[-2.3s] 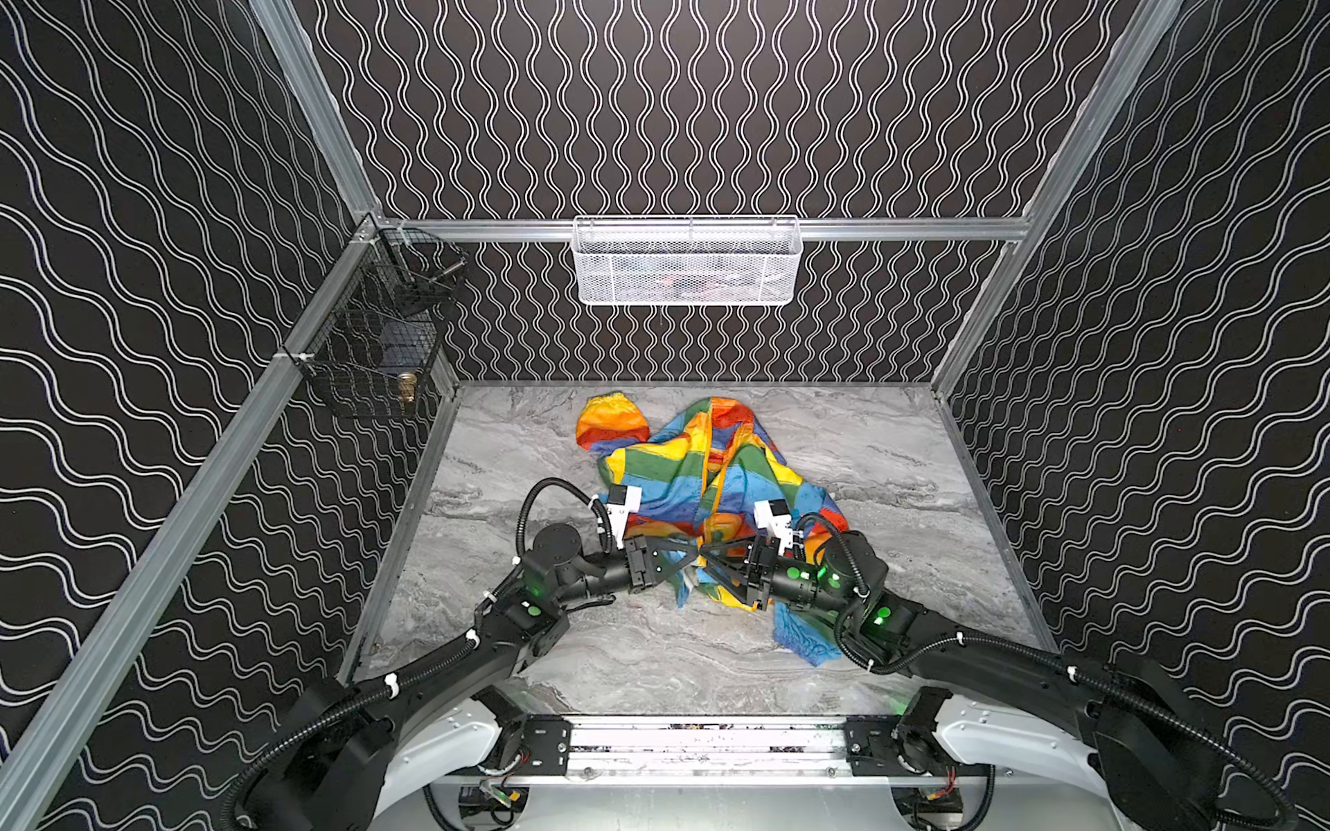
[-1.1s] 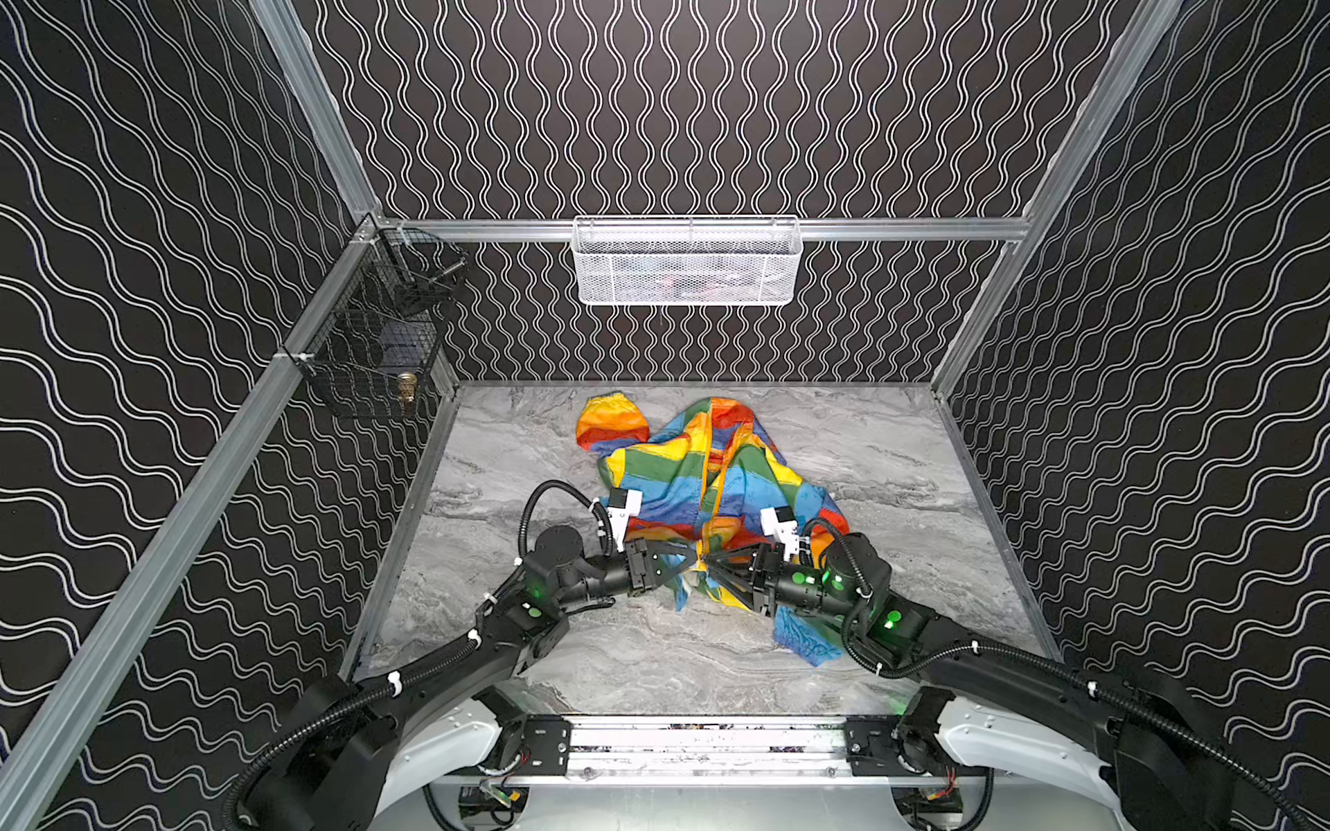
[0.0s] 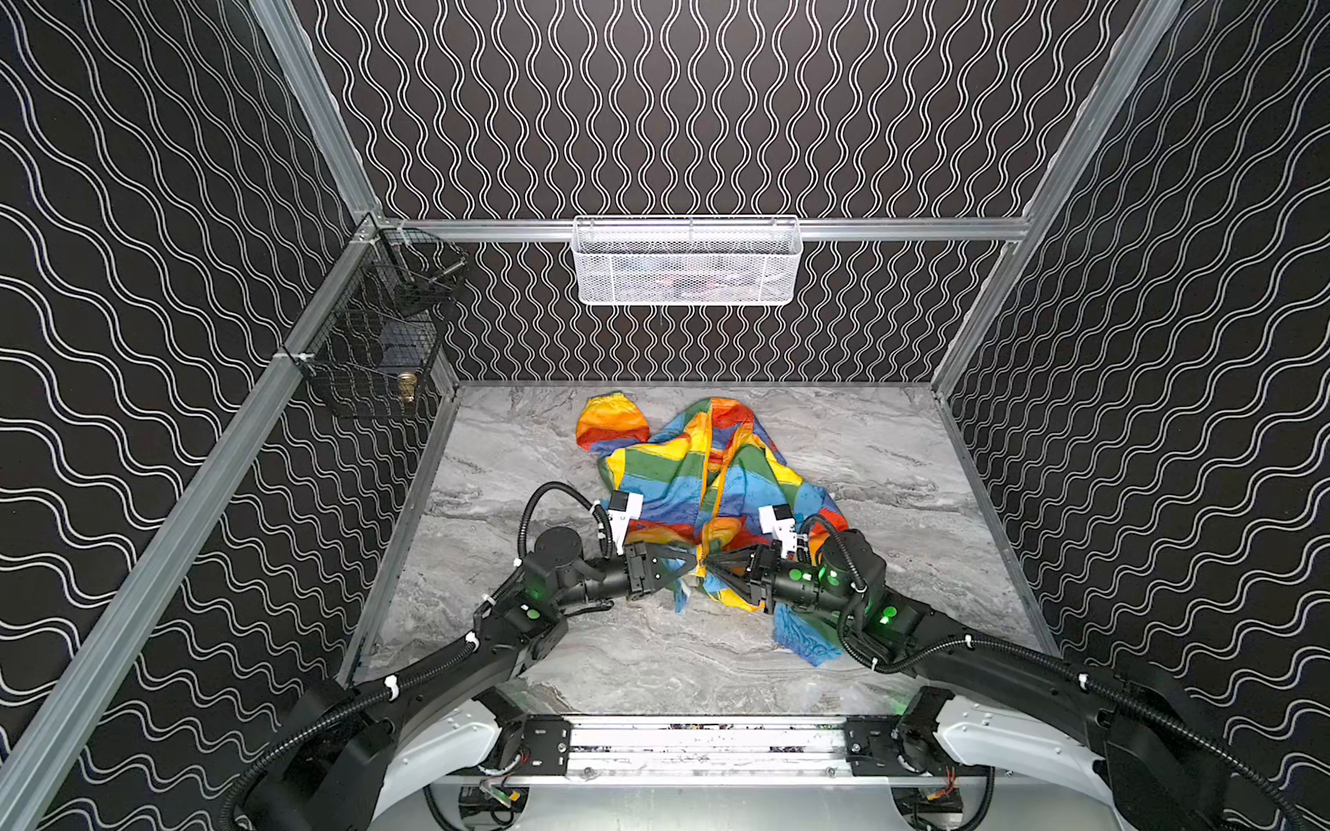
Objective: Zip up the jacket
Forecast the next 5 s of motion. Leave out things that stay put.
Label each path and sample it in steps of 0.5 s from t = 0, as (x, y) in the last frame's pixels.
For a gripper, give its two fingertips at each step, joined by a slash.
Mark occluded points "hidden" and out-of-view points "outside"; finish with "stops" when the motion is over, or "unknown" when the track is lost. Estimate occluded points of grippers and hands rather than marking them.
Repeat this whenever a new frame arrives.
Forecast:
left gripper: (694, 553)/(692, 563) (694, 560)/(692, 571) (695, 562)/(693, 572) (696, 563)/(694, 573) (696, 567)/(694, 577) (697, 572)/(697, 583) (697, 578)/(701, 588) (698, 583)/(704, 594) (691, 565)/(697, 575) (683, 563)/(691, 573) (677, 560)/(686, 569)

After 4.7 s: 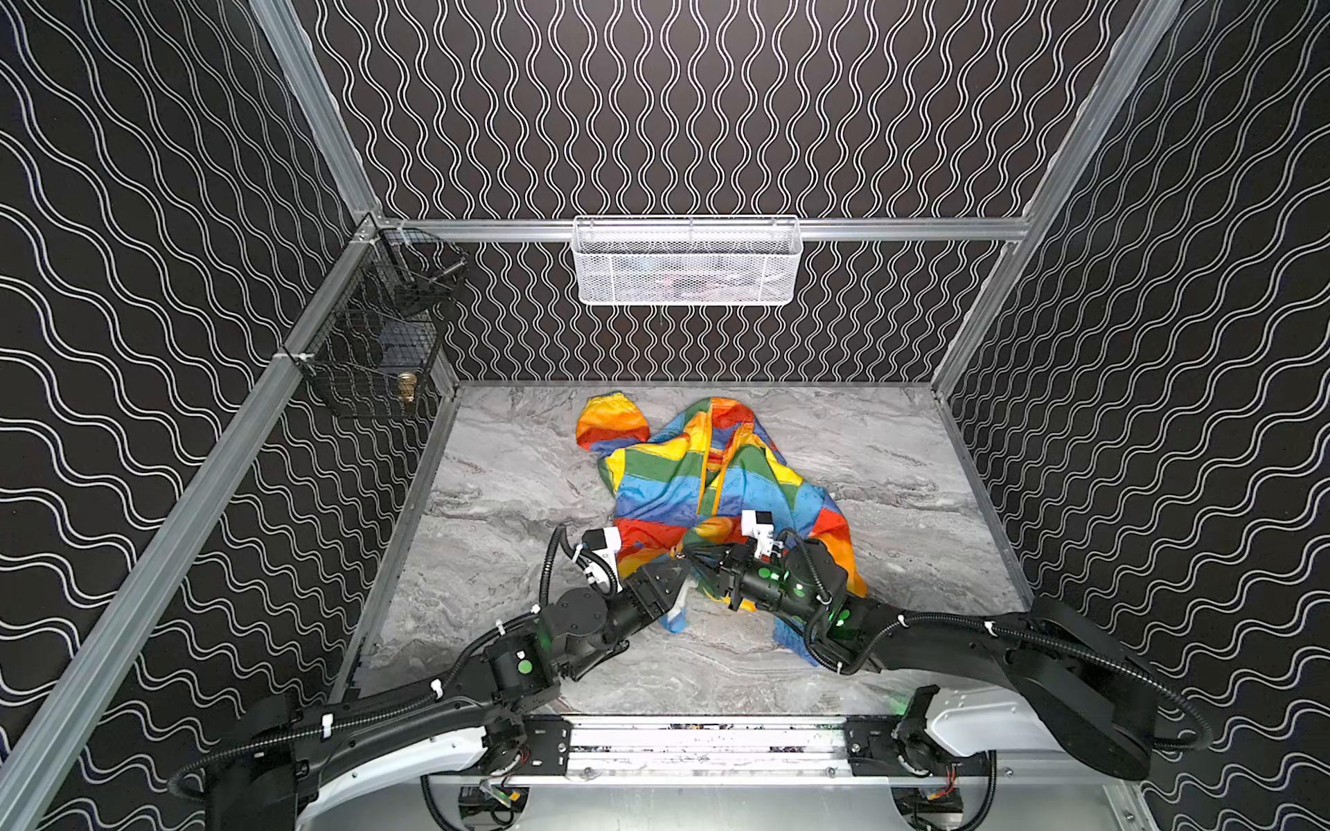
rainbow striped jacket: (725, 519) (725, 519) (725, 519) (725, 519) (725, 519) (725, 520) (723, 522) (723, 524) (714, 521) (677, 510) (644, 505)
left gripper: (679, 561)/(688, 571) (675, 559)/(684, 567) (671, 561)/(678, 569) (669, 567)/(675, 575) (684, 575)/(690, 584) (684, 579)/(690, 588) (675, 588)/(681, 597) (657, 595)/(663, 606) (631, 584)/(637, 599) (618, 553)/(621, 569) (601, 544)/(603, 561)
right gripper: (682, 546)/(684, 559) (684, 551)/(686, 561) (684, 553)/(686, 563) (686, 553)/(688, 563) (698, 551)/(698, 561) (707, 543)/(706, 554) (734, 533)/(731, 546) (809, 543)/(807, 558) (794, 567)/(792, 579) (703, 574)/(700, 585) (607, 563)/(607, 578)

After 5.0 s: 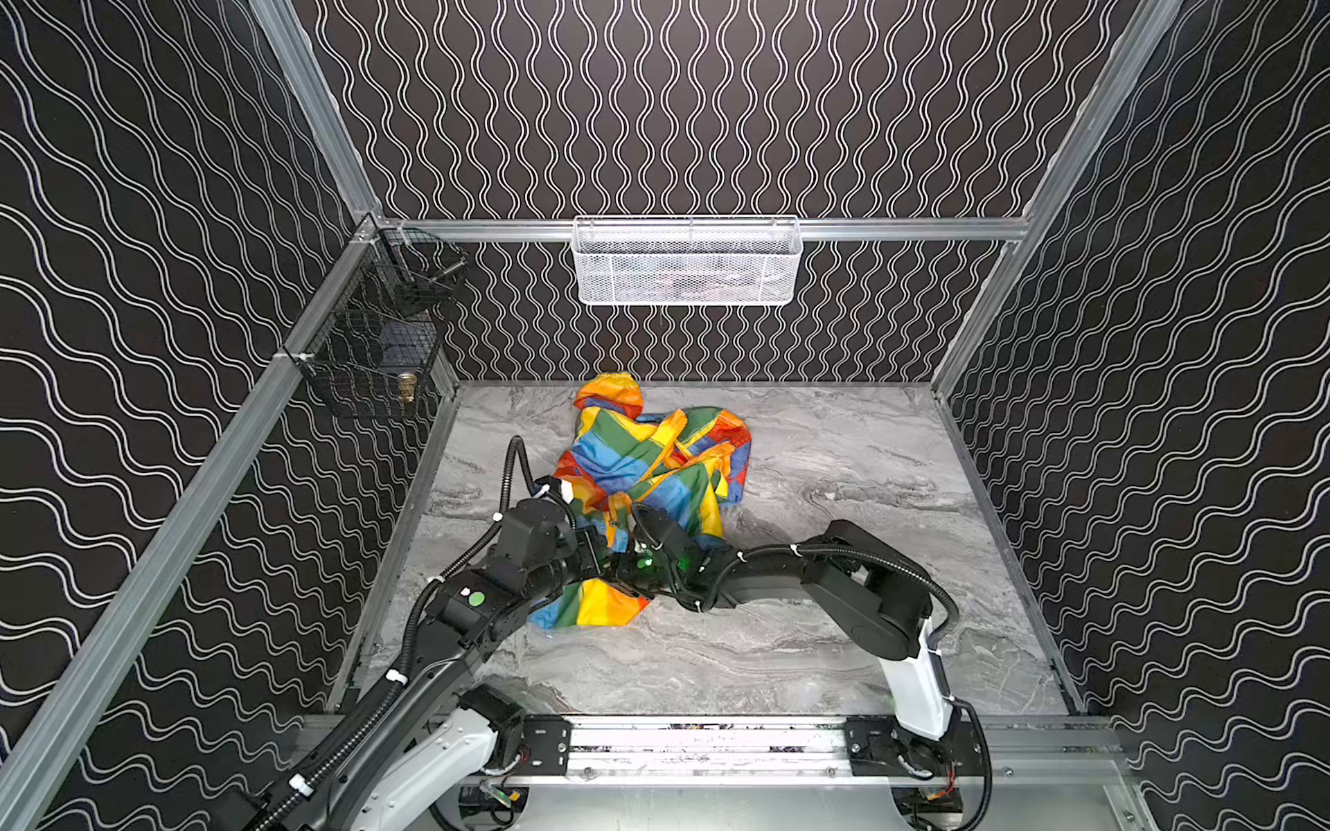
rainbow striped jacket: (644, 505) (651, 517) (651, 517) (654, 518) (682, 524) (736, 537) (751, 541) stops
left gripper: (601, 544)/(603, 561) (592, 544)/(594, 561) (594, 553)/(596, 569) (594, 561)/(596, 575) (596, 561)/(597, 575) (601, 562)/(601, 576) (605, 567)/(605, 580) stops
right gripper: (607, 563)/(607, 578) (694, 521)/(692, 534) (756, 447)/(756, 459) (748, 446)/(748, 457) (805, 450)/(805, 460) (878, 468)/(878, 479) (892, 462)/(892, 472) (834, 447)/(838, 460) (782, 436)/(791, 449) (779, 442)/(786, 453) (816, 421)/(820, 432)

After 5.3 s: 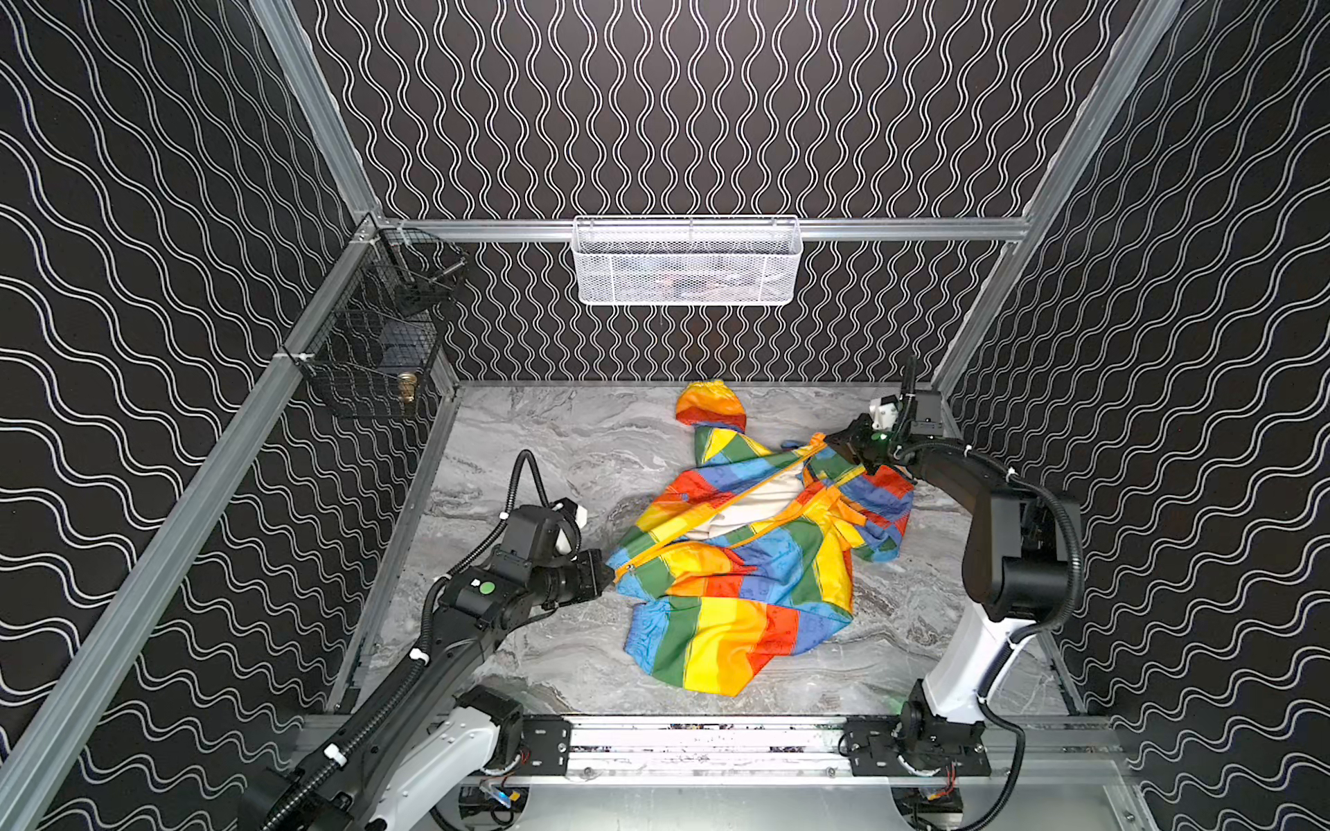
right gripper: (825, 436)/(829, 445) (827, 451)/(833, 463) (835, 455)/(842, 465) (829, 468)/(836, 479) (833, 465)/(839, 475) (842, 444)/(848, 454) (769, 472)/(781, 489) (682, 525)/(697, 546) (654, 545)/(669, 565) (646, 547)/(661, 567) (639, 548)/(655, 569)

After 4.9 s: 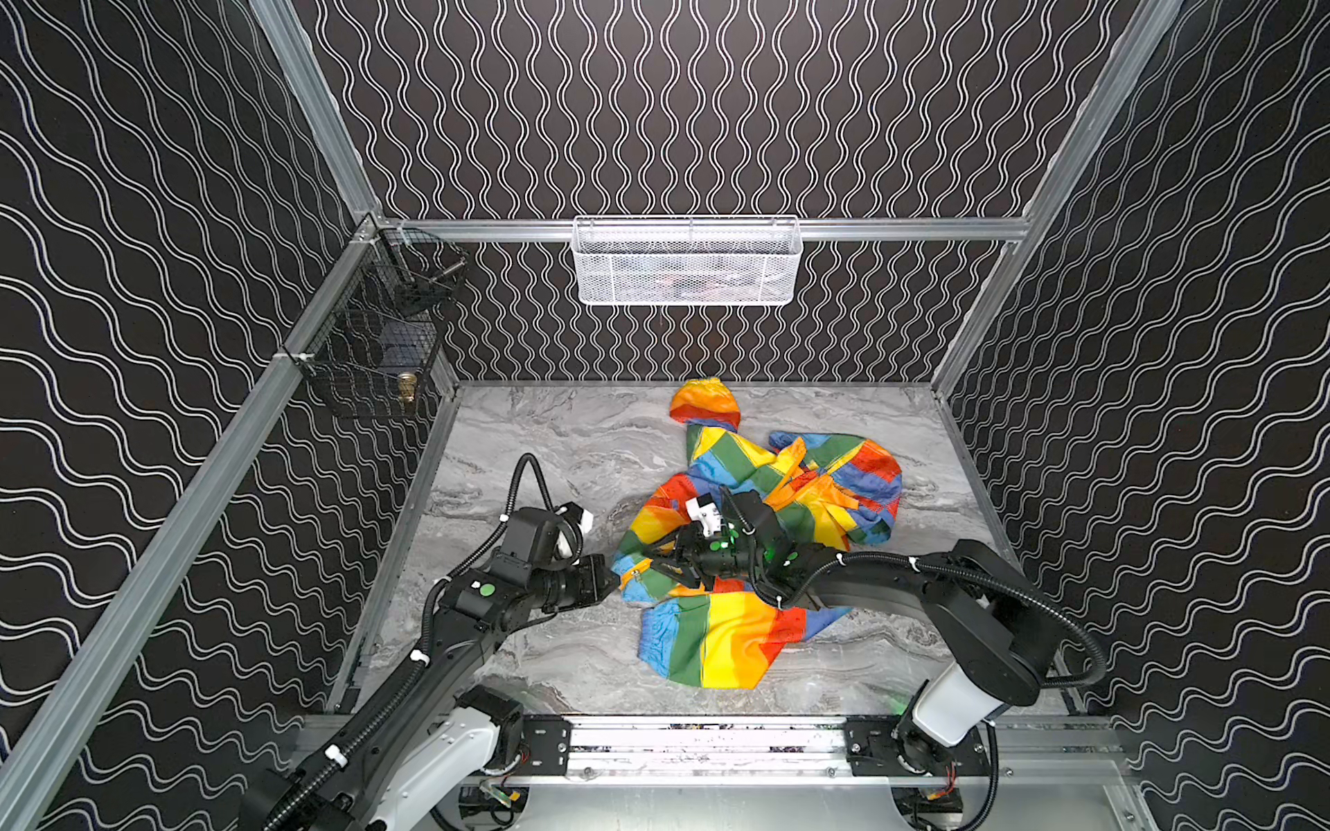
left gripper: (619, 573)/(619, 584) (625, 575)/(624, 586) (636, 576)/(634, 585) (638, 569)/(636, 579) (638, 567)/(636, 577) stops
right gripper: (640, 548)/(655, 569) (636, 548)/(655, 567) (636, 546)/(655, 565) (636, 544)/(655, 563) (642, 543)/(659, 562) (664, 535)/(680, 555) (686, 527)/(700, 548) (671, 540)/(681, 556) (648, 558)/(652, 568) stops

